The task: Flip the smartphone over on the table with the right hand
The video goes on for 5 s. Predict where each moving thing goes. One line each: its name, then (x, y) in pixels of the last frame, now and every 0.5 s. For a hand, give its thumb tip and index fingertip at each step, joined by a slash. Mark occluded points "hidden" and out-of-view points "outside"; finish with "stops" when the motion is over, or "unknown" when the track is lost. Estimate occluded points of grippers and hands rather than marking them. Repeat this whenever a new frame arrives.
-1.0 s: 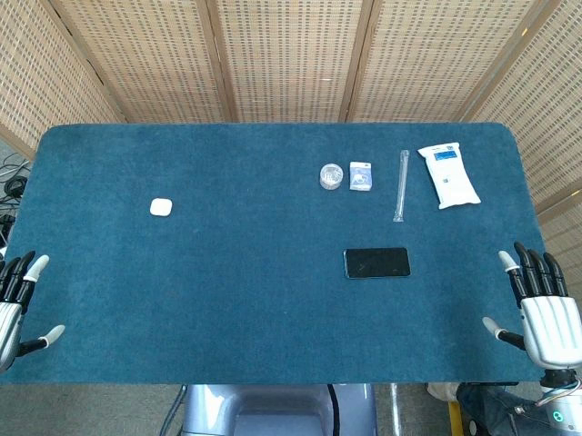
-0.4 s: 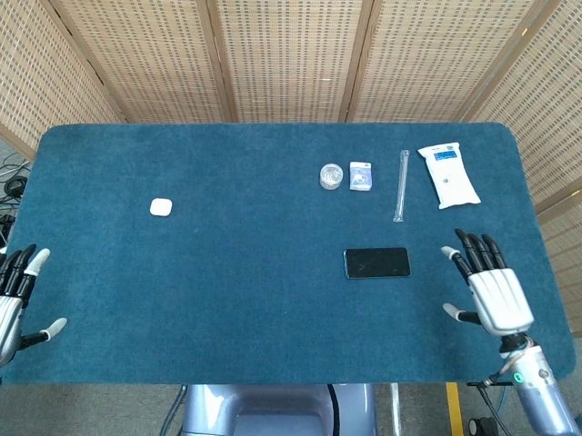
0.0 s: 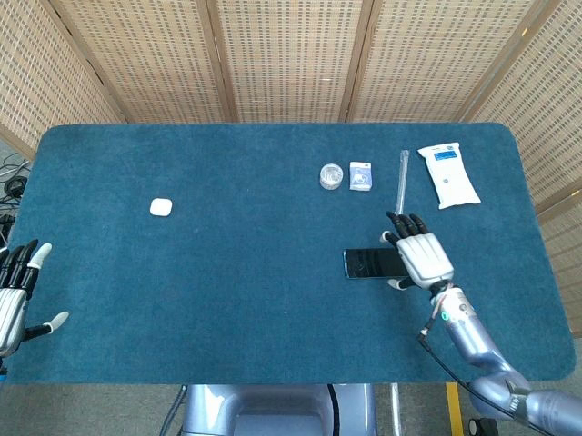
teal smartphone: (376, 263) (376, 263) (376, 263) (376, 263) (376, 263) (371, 261) (351, 260) (328, 257) (337, 259) (358, 265) (358, 265)
right robot hand: (390, 282)/(382, 239) (360, 280)/(352, 240) (359, 280)/(352, 242) (358, 281)/(351, 243) (358, 280)/(351, 244) (352, 279)/(346, 243) (336, 279)/(330, 241) (325, 277)/(320, 237) (343, 274)/(341, 235) (391, 280)/(392, 219) (417, 283)/(420, 220)

